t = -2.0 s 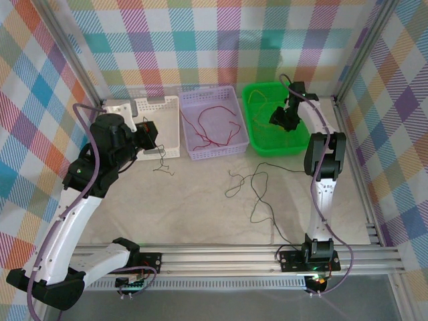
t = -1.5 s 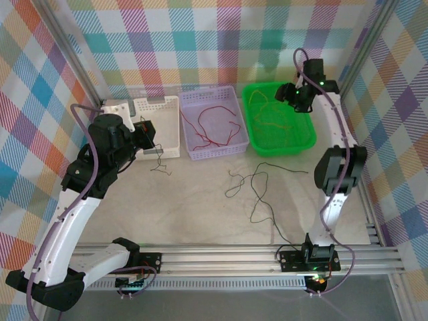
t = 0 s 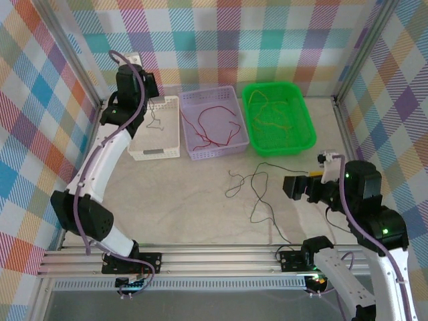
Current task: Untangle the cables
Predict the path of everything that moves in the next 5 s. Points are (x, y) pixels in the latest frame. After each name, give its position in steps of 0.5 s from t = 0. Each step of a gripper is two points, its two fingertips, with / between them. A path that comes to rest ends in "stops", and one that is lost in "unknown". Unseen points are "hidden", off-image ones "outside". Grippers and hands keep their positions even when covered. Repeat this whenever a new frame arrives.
black cable: (152, 111) (151, 125) (159, 132) (163, 132) stops
black cable: (272, 194) (272, 194) (272, 194) (272, 194) (272, 194) (272, 194) (272, 194) (272, 194) (272, 193) (270, 193) (260, 183)
robot's left gripper: (141, 75)/(141, 75) (147, 98)/(147, 98) (156, 120)/(160, 119) (154, 122)/(167, 117) (142, 110)/(163, 97) (135, 143)/(158, 132) (133, 154)/(156, 144) (133, 155)/(157, 145) (133, 155)/(157, 145) (135, 155)/(159, 146) (151, 153)/(173, 146)
robot's right gripper: (285, 176)/(309, 173) (290, 187)/(314, 183) (287, 189)/(310, 186) (285, 188)/(309, 186) (277, 185)/(299, 186) (257, 180)/(278, 181) (254, 170)/(270, 172) (255, 170)/(264, 172) (253, 165)/(257, 166) (251, 160)/(251, 160) (244, 154)/(244, 154)

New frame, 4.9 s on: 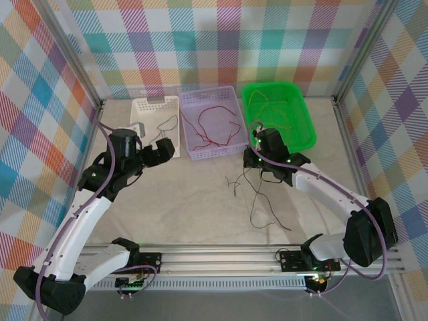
black cable: (263, 188) (244, 161) (225, 140) (220, 148) (215, 157) (207, 161) (191, 147) (175, 133) (164, 125) (161, 124) (158, 123)
black cable: (249, 194) (237, 200) (234, 197) stops
robot's left gripper: (147, 153)/(170, 145) (171, 157)/(191, 152) (192, 158)/(209, 158) (206, 162)/(221, 165) (212, 166)/(218, 168) (212, 167)/(212, 167) (196, 158)/(196, 158) (172, 136)/(172, 136) (158, 116)/(158, 116) (147, 97)/(147, 97) (156, 99)/(156, 99)
robot's right gripper: (245, 155)/(246, 155) (233, 130)/(233, 130) (218, 127)/(219, 127) (207, 140)/(208, 140) (205, 144)/(205, 144) (208, 146)/(208, 146) (232, 146)/(245, 145) (277, 167)/(303, 160) (290, 180)/(319, 174) (293, 182)/(322, 175) (286, 187)/(313, 176)

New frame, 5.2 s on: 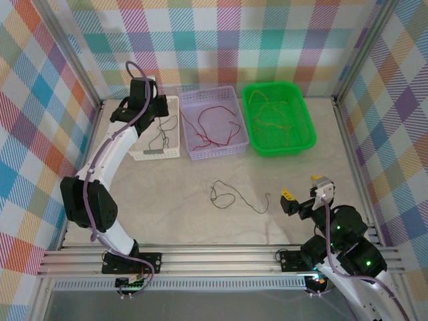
black cable: (156, 123) (156, 131) (156, 135) (155, 135) (153, 134) stops
robot's left gripper: (158, 103)/(158, 103) (165, 120)/(165, 120) (162, 127)/(162, 127) (163, 139)/(163, 139) (164, 142)/(164, 142) (161, 142)/(165, 140) (158, 137)/(168, 132) (153, 120)/(167, 111) (157, 141)/(178, 131) (187, 192)/(209, 192) (197, 202)/(218, 205)
robot's right gripper: (284, 188)/(310, 177) (281, 190)/(306, 178) (280, 191)/(305, 178) (278, 192)/(303, 179) (277, 193)/(301, 179) (277, 193)/(300, 179) (276, 194)/(300, 180) (271, 195)/(294, 180) (258, 184)/(280, 171) (255, 189)/(278, 181) (255, 198)/(276, 196)

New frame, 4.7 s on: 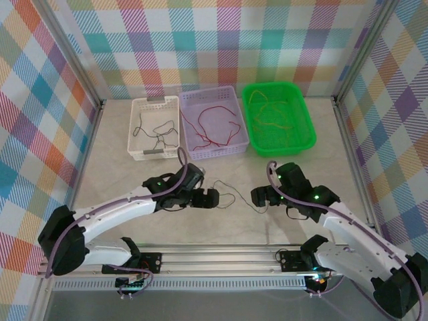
black cable: (234, 197) (234, 197) (233, 197) (232, 196) (227, 192) (215, 195) (201, 188) (175, 144) (140, 107) (148, 105) (149, 89)
robot's left gripper: (193, 197)/(215, 199) (198, 202)/(218, 205) (205, 202)/(218, 204) (212, 200)/(212, 200) (203, 182)/(203, 182) (177, 178)/(177, 178) (157, 156)/(157, 156) (146, 103)/(146, 103) (116, 54)/(116, 54) (102, 26)/(102, 26) outside
robot's right gripper: (255, 194)/(278, 189) (255, 200)/(273, 199) (256, 199)/(262, 199) (258, 200)/(259, 200) (268, 196)/(269, 197) (272, 196)/(273, 196) (268, 195)/(275, 197) (267, 180)/(283, 182) (265, 182)/(286, 183) (263, 183)/(283, 183) (261, 184)/(282, 184)

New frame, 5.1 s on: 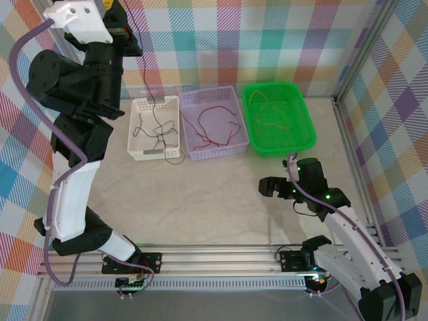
black cable: (148, 85) (143, 89) (127, 89) (139, 107) (147, 119) (153, 128) (154, 130) (155, 133) stops
robot's left gripper: outside outside outside (112, 23)/(112, 23) (139, 83)/(139, 83) (148, 109)/(148, 109) (156, 124)/(156, 124) (159, 139)/(159, 139) (160, 140)/(160, 140) (159, 138)/(162, 137) (158, 135)/(163, 132)
robot's right gripper: (261, 184)/(281, 185) (258, 185)/(277, 186) (256, 185)/(275, 186) (254, 188)/(273, 188) (252, 190)/(271, 190) (251, 191)/(269, 190) stops

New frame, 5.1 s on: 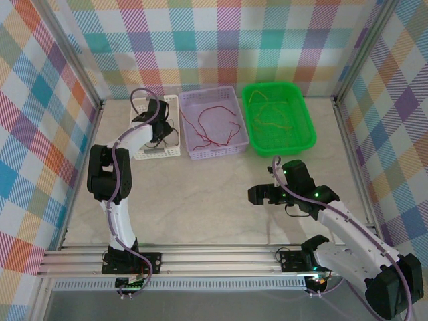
robot's left gripper: (157, 135)/(164, 131) (153, 134)/(167, 126) (149, 121)/(169, 111) (141, 113)/(163, 102) (133, 124)/(154, 111) (131, 146)/(153, 133) (130, 151)/(153, 140) (129, 159)/(152, 149) (126, 170)/(151, 163) (121, 173)/(144, 166) (131, 164)/(154, 160)
robot's right gripper: (249, 194)/(269, 192) (250, 194)/(270, 192) (253, 194)/(273, 192) (264, 186)/(287, 184) (284, 165)/(311, 164) (299, 154)/(325, 158) (283, 159)/(306, 159) (282, 156)/(305, 155) stops

